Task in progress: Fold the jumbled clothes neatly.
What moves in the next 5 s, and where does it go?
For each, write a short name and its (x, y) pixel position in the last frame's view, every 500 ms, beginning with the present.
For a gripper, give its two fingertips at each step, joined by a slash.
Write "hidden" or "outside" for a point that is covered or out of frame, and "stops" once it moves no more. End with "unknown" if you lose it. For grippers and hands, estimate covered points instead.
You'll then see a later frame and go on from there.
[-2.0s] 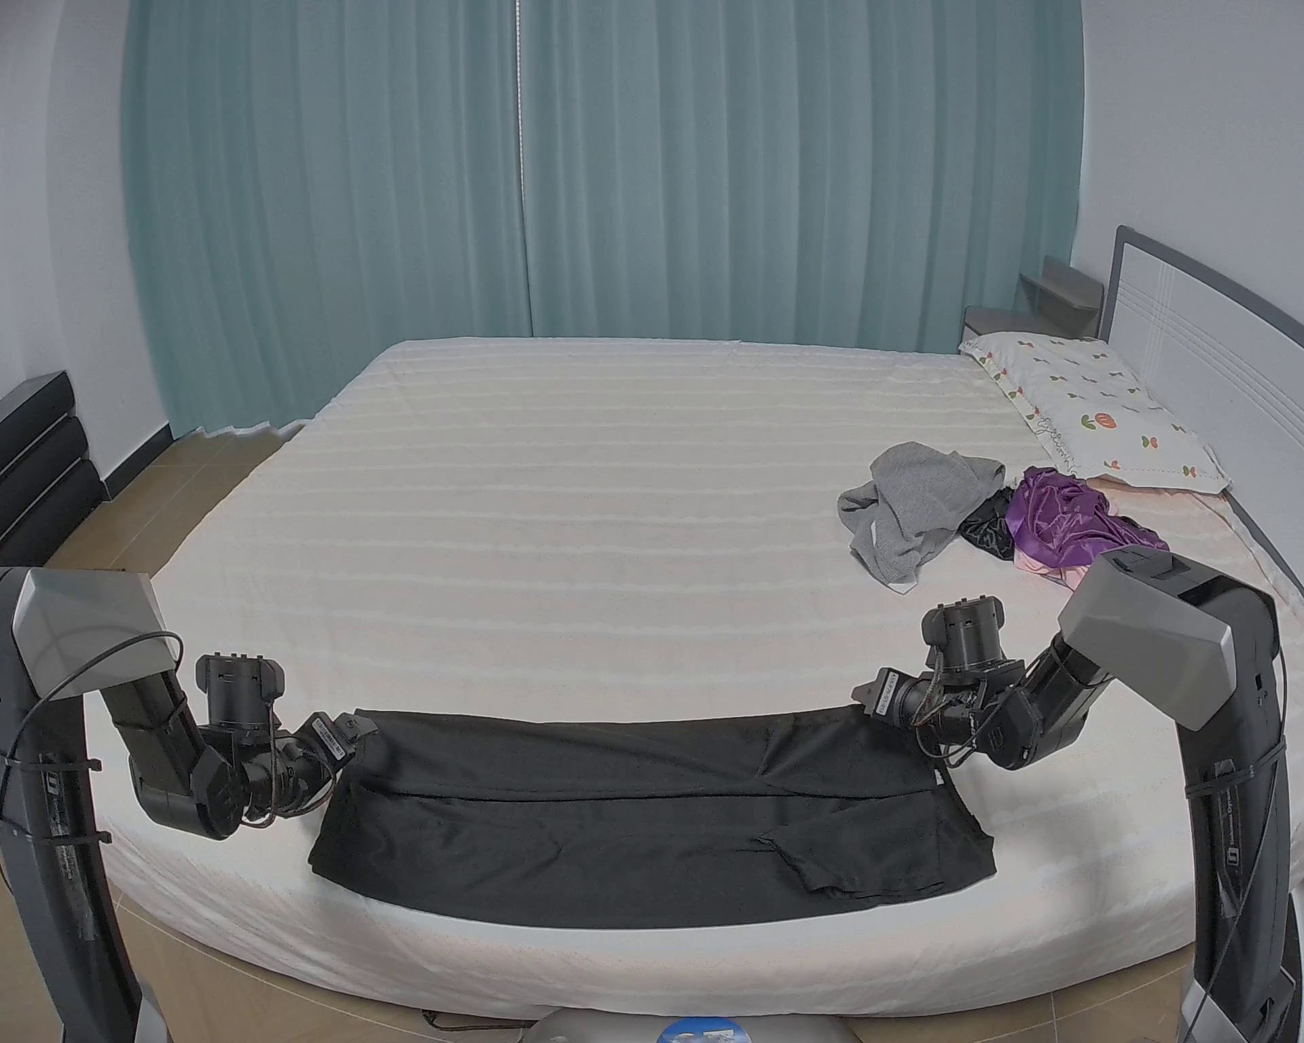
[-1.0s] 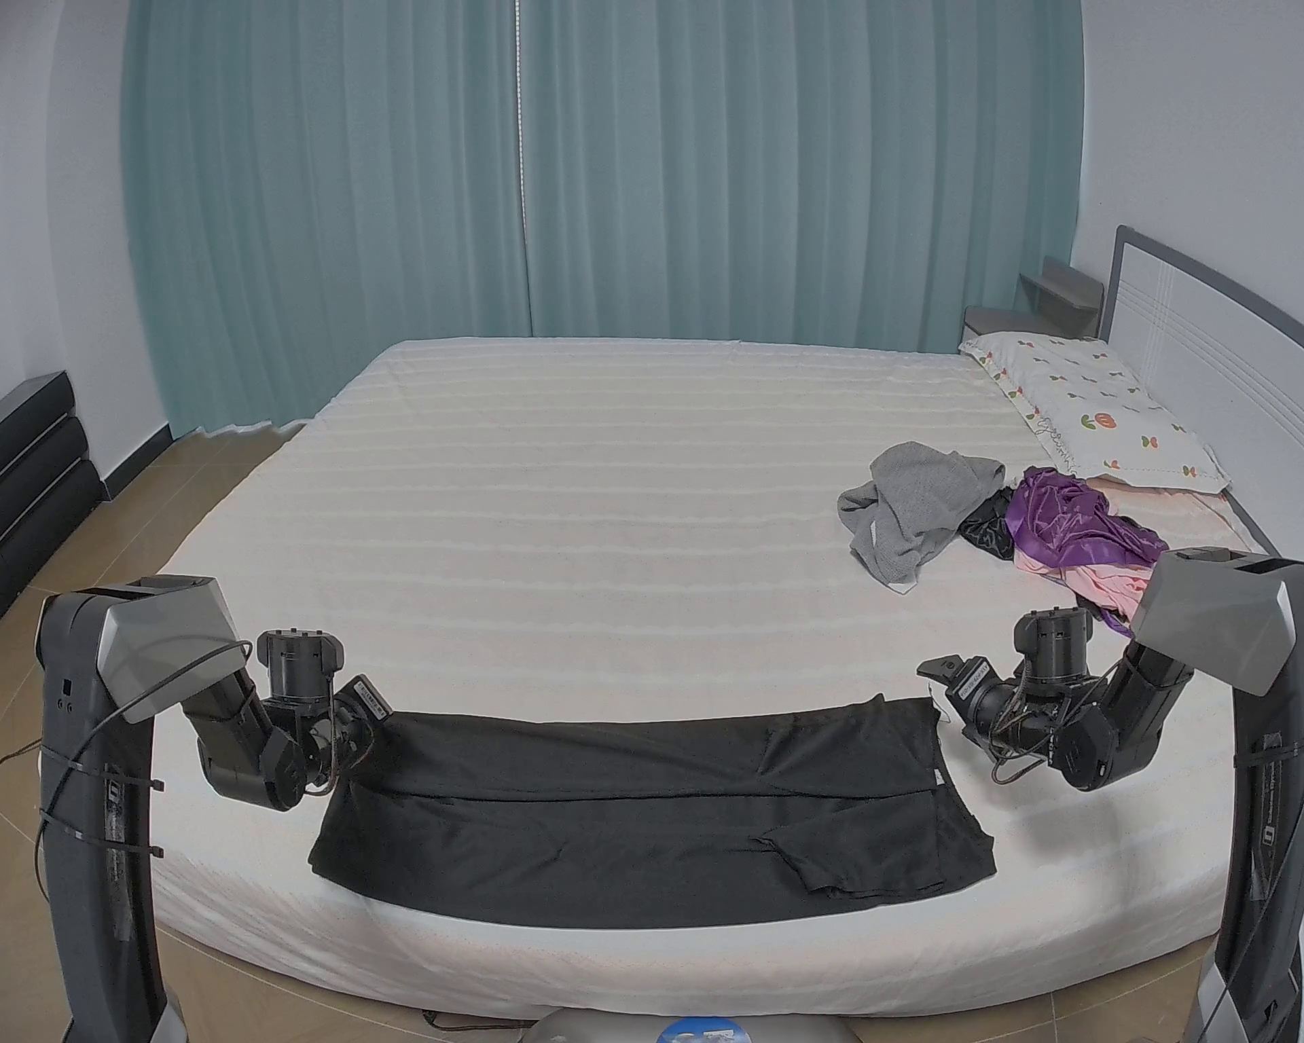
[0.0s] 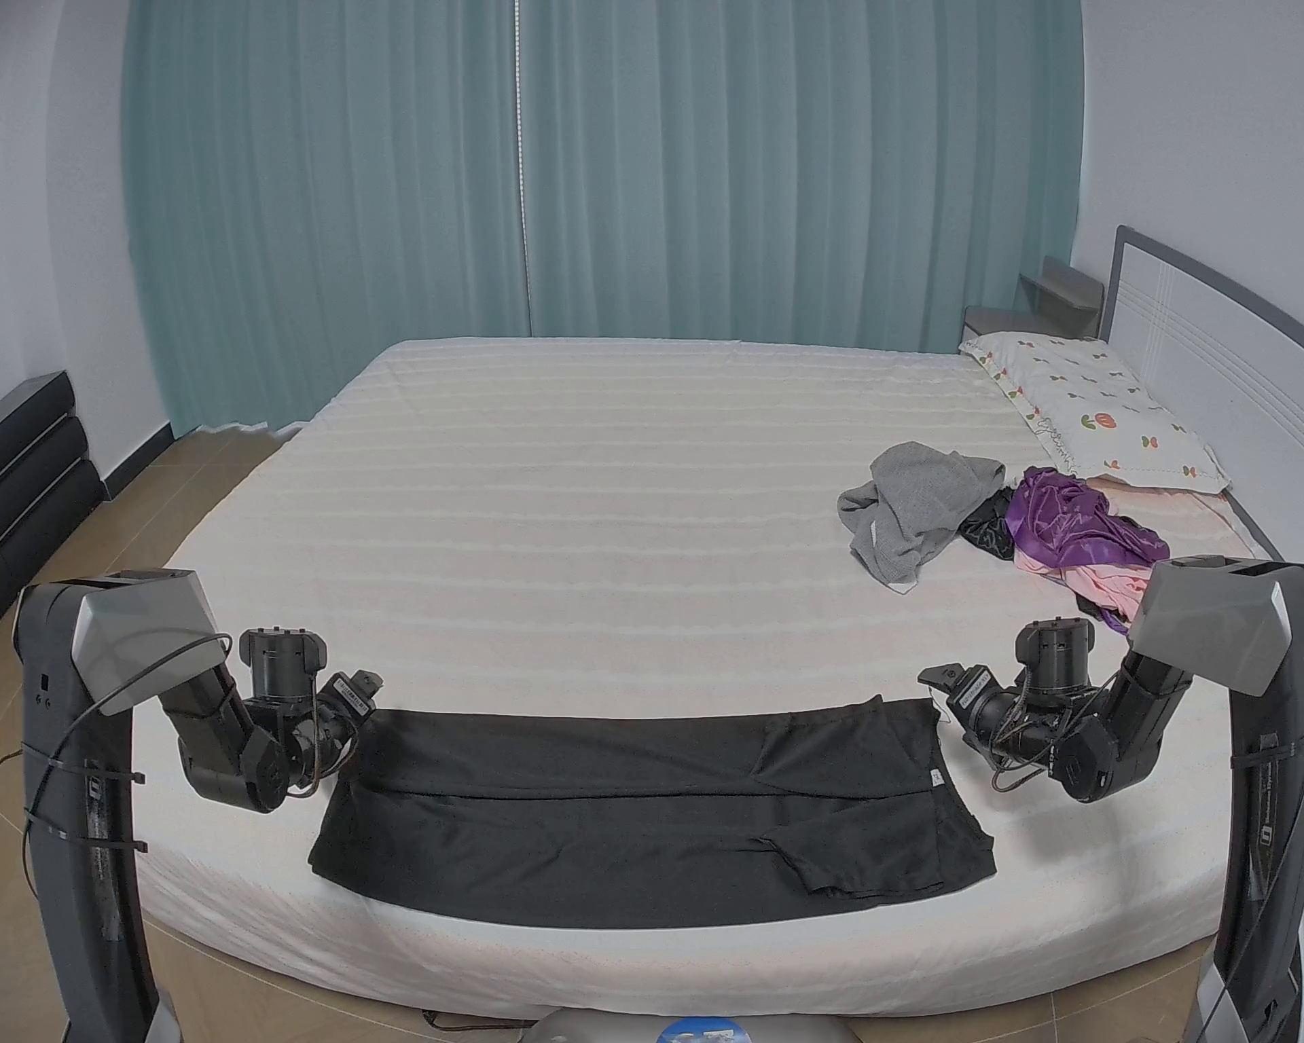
black trousers: (654, 817) (654, 817) (654, 797) (655, 790) (656, 784) (656, 784) (656, 784) (653, 768) (645, 752) (615, 752) (568, 751)
robot's left gripper: (327, 741)/(377, 684) (324, 738)/(373, 678) (338, 747)/(397, 702) (353, 751)/(415, 712) (382, 740)/(387, 737) (378, 739)/(382, 736) (375, 738)/(380, 735) (375, 733)/(380, 729) (376, 717)/(381, 714) (382, 703)/(387, 699) (400, 694)/(405, 690)

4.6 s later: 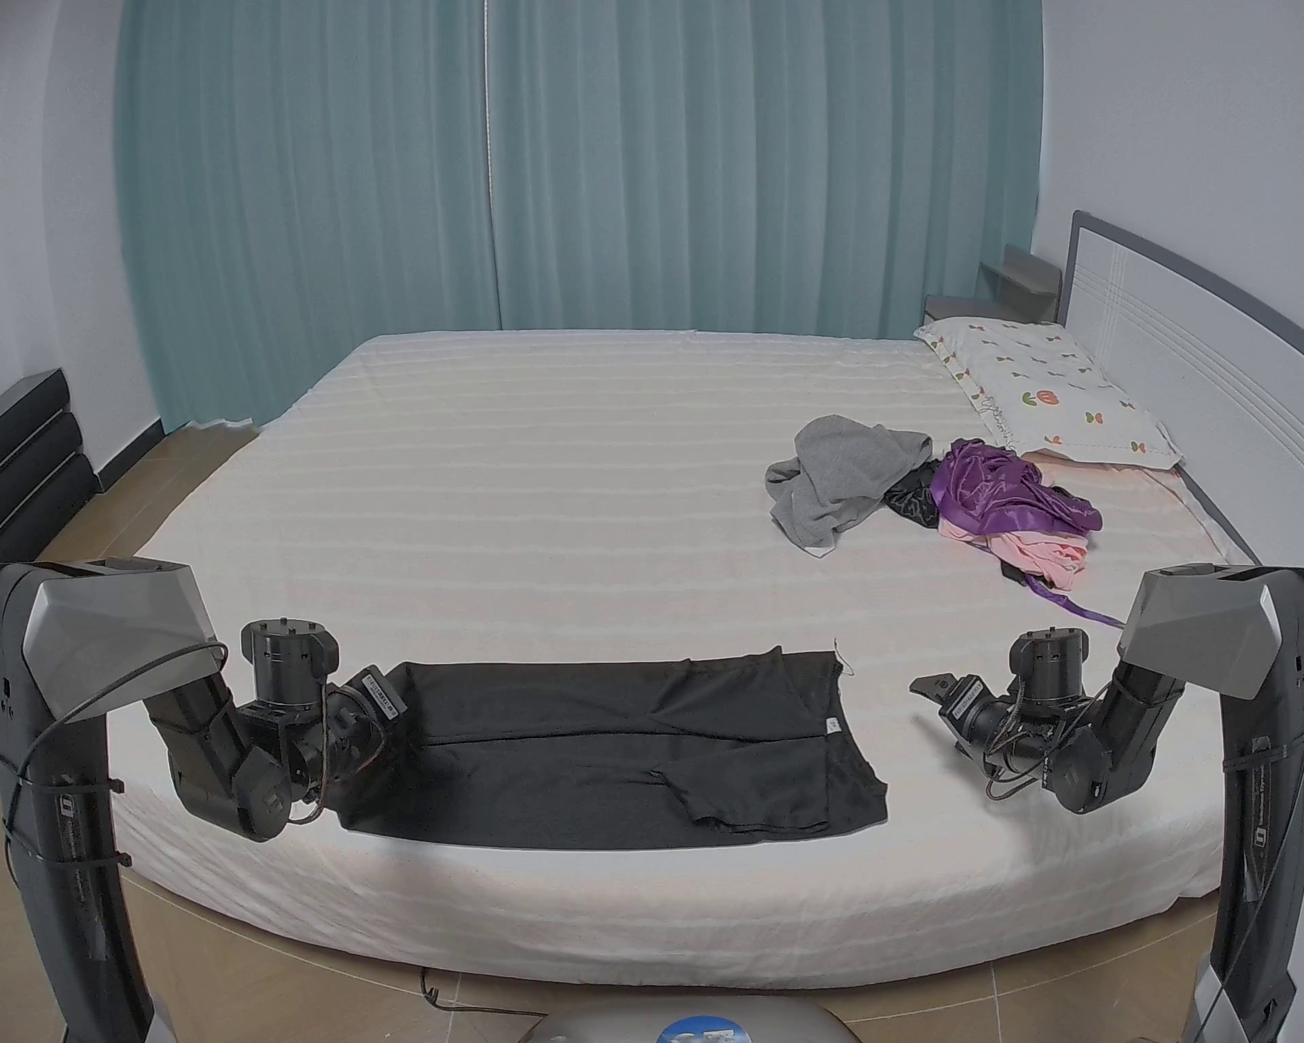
black trousers: (605, 752) (559, 750) (511, 750) (488, 755) (472, 762) (469, 764) (472, 764) (535, 767) (621, 768) (715, 770) (727, 776)
robot's left gripper: (384, 699)/(389, 696) (408, 694)/(413, 690) (474, 673)/(481, 670) (531, 670)/(538, 666) (501, 695)/(590, 659) (418, 742)/(486, 684) (396, 768)/(445, 696) (394, 773)/(444, 703) (394, 778)/(446, 710) stops
robot's right gripper: (918, 687)/(961, 743) (918, 688)/(961, 744) (918, 688)/(962, 744) (917, 690)/(961, 744) (916, 692)/(961, 746) (916, 694)/(961, 748) (917, 694)/(962, 748) (916, 695)/(961, 749) (916, 695)/(961, 749) (898, 687)/(946, 741) (812, 777)/(890, 805)

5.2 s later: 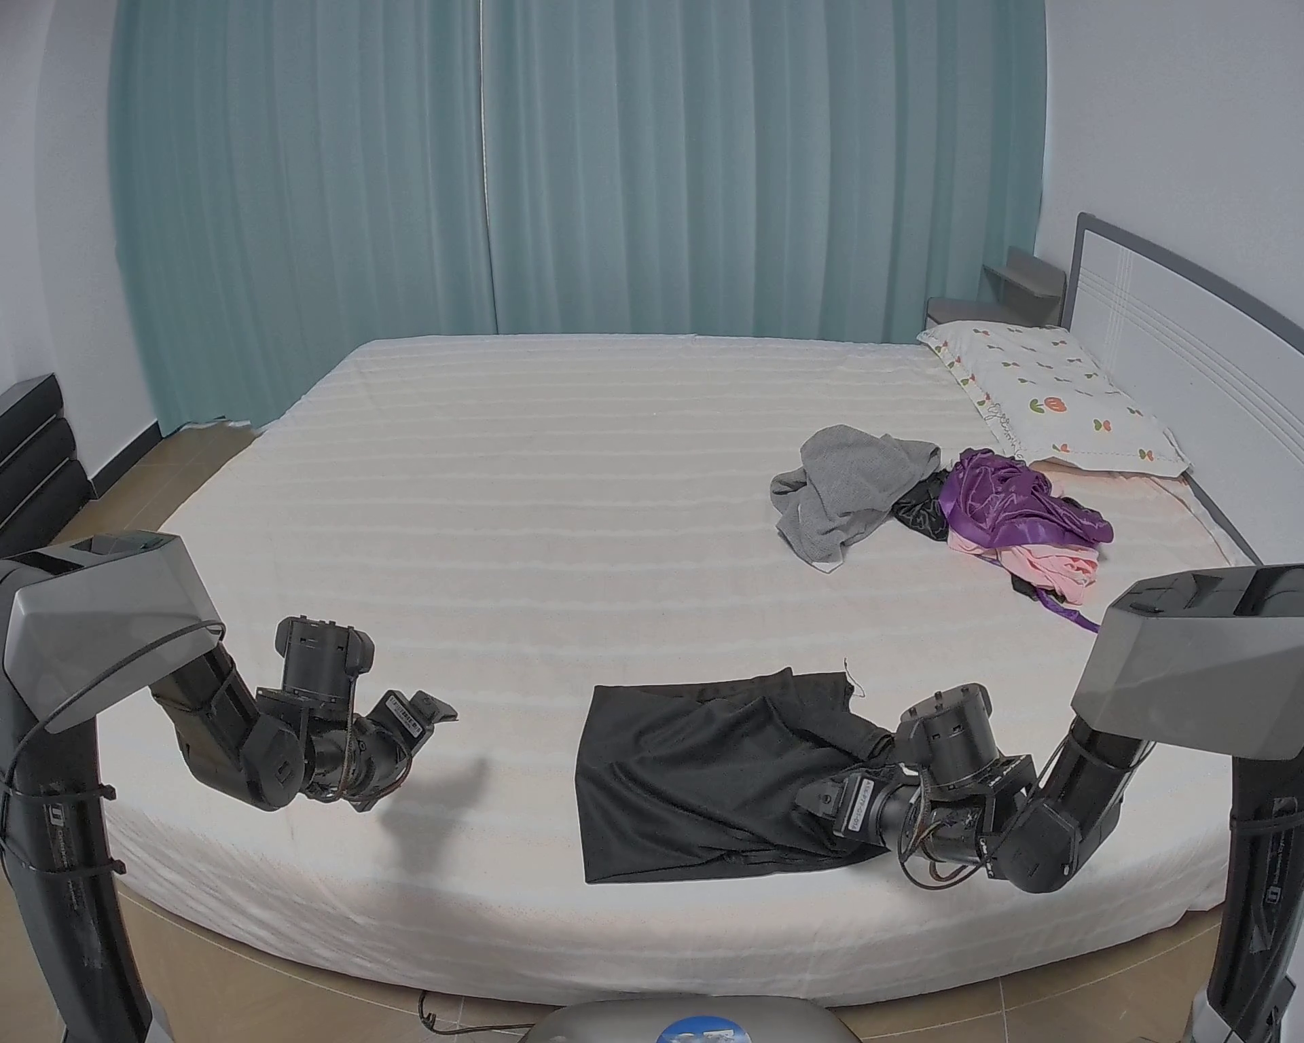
black trousers: (731, 778) (731, 778) (731, 778) (736, 778) (738, 778) (740, 801) stops
robot's left gripper: (395, 781)/(450, 717) (394, 781)/(449, 716) (393, 781)/(448, 717) (394, 783)/(449, 719) (393, 782)/(449, 718) (390, 783)/(445, 719) (387, 787)/(442, 723) (424, 750)/(490, 694) (506, 722)/(575, 671) (546, 720)/(616, 672) (571, 728)/(635, 692)
robot's right gripper: (806, 796)/(887, 819) (816, 808)/(905, 817) (854, 802)/(943, 805) (899, 805)/(988, 804) (848, 748)/(923, 782) (794, 713)/(860, 760) (832, 670)/(891, 719) (850, 679)/(904, 727) (833, 700)/(883, 733) (874, 684)/(877, 686) (882, 685)/(885, 688)

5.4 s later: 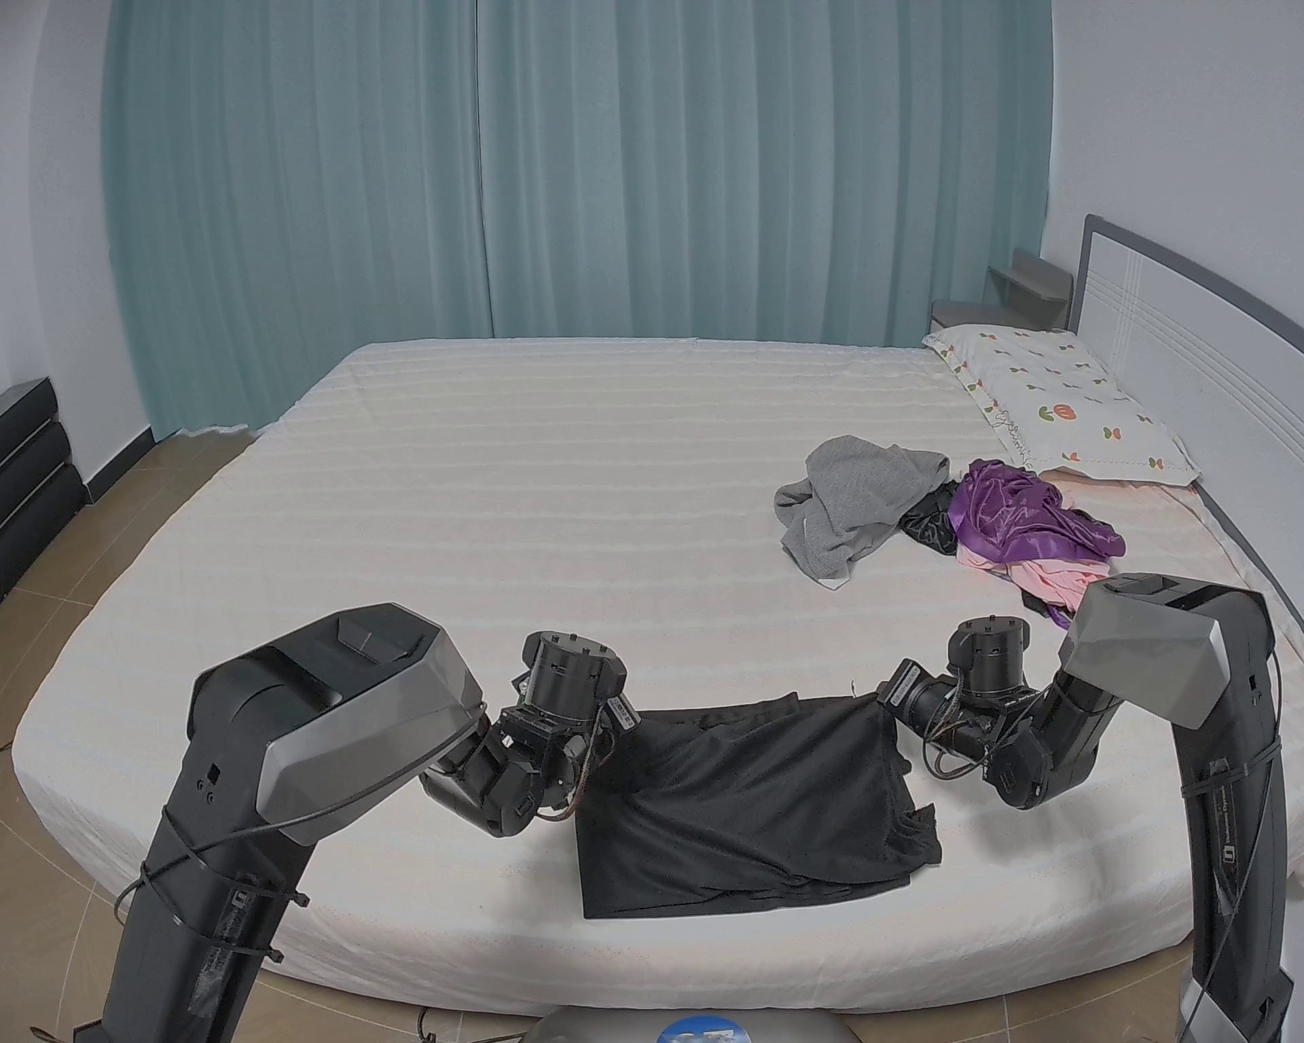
robot's left gripper: (593, 709)/(597, 707) (577, 707)/(588, 699) (573, 732)/(640, 695) (594, 710)/(599, 707) (558, 707)/(562, 704) (548, 716)/(573, 699) (515, 742)/(582, 691) (482, 752)/(544, 695) stops
robot's right gripper: (883, 689)/(885, 691) (888, 683)/(891, 686) (885, 691)/(888, 694) (885, 686)/(888, 689) (881, 671)/(884, 674) (855, 667)/(887, 692) (866, 709)/(919, 749) (879, 809)/(937, 821) (911, 844)/(919, 844) (927, 841)/(931, 841) (899, 808)/(956, 812)

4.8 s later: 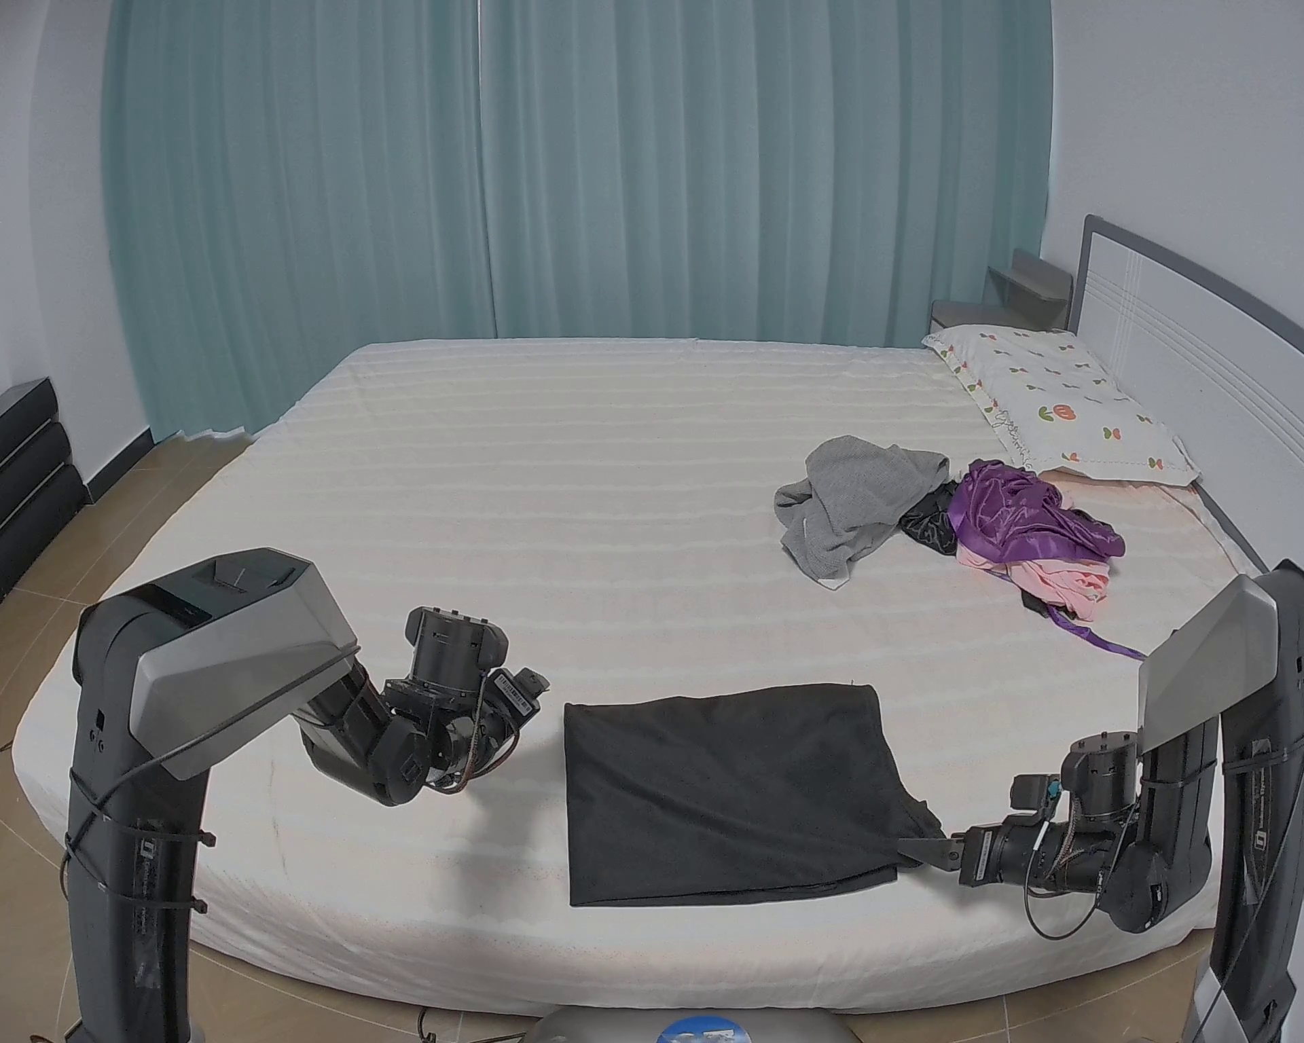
robot's left gripper: (479, 745)/(541, 687) (479, 746)/(541, 687) (478, 747)/(541, 688) (480, 744)/(543, 685) (478, 743)/(542, 685) (494, 725)/(559, 671) (530, 725)/(600, 676) (553, 729)/(625, 685) (589, 709)/(593, 706) (571, 701)/(576, 698) (567, 702)/(575, 697)
robot's right gripper: (903, 843)/(955, 838) (888, 724)/(940, 747) (843, 684)/(895, 717) (828, 676)/(880, 712) (862, 686)/(865, 688) (878, 674)/(881, 676) stops

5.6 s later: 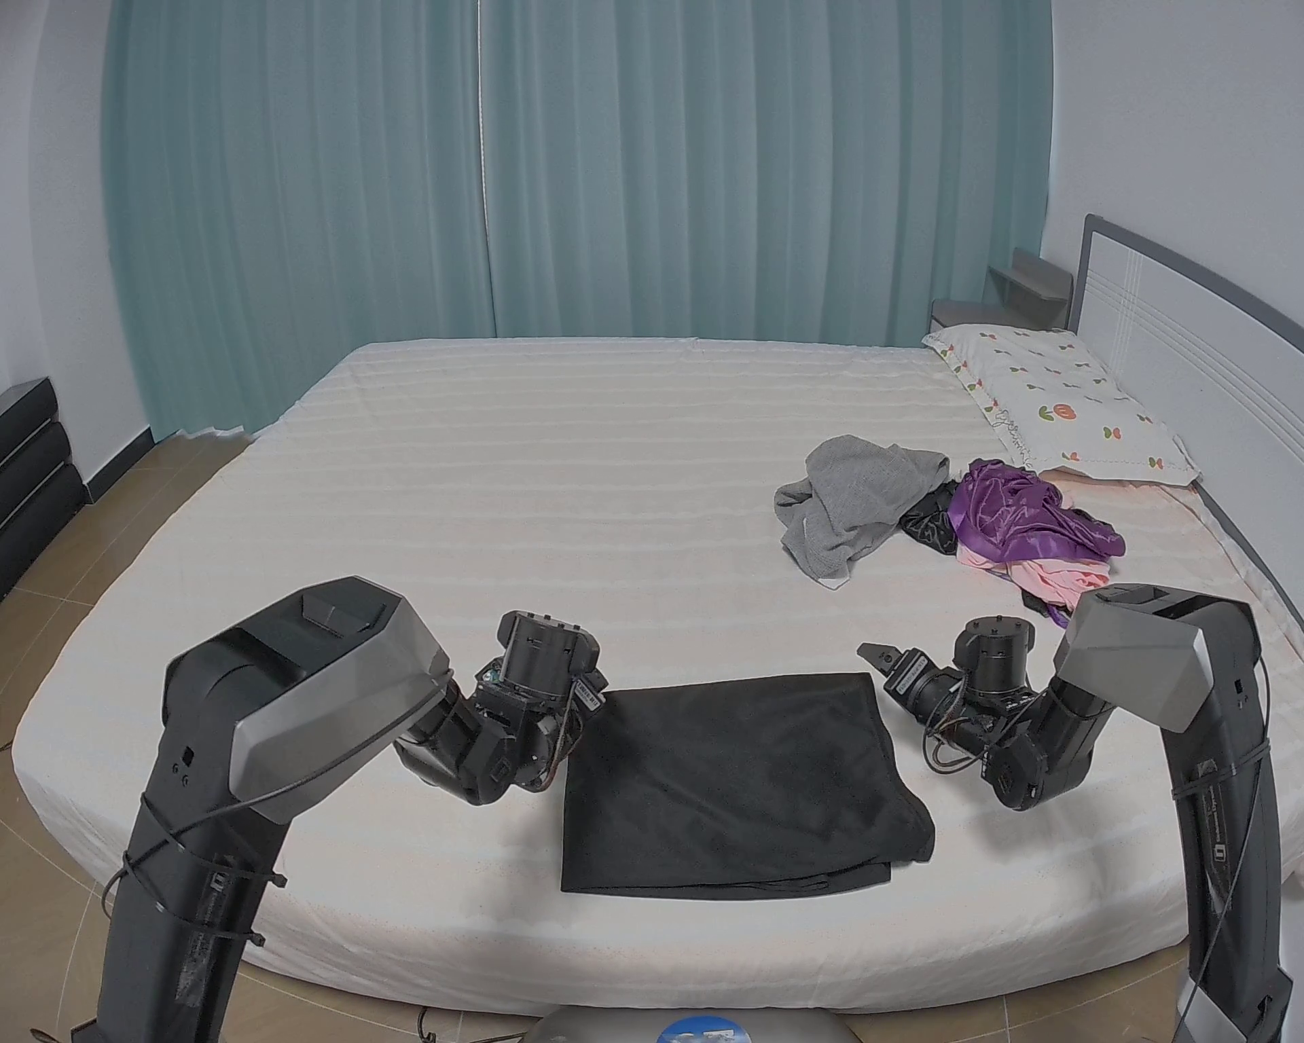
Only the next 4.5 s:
black trousers: (736, 788) (733, 771) (730, 753) (721, 746) (687, 752) (678, 755) stops
robot's left gripper: (527, 733)/(592, 678) (511, 739)/(576, 679) (513, 737)/(578, 677) (513, 735)/(579, 675) (486, 728)/(552, 666) (482, 744)/(556, 699) (507, 747)/(582, 708) (542, 733)/(546, 730) (537, 734)/(541, 731) (530, 735)/(535, 732)
robot's right gripper: (865, 651)/(911, 699) (905, 670)/(941, 727) (903, 687)/(940, 742) stops

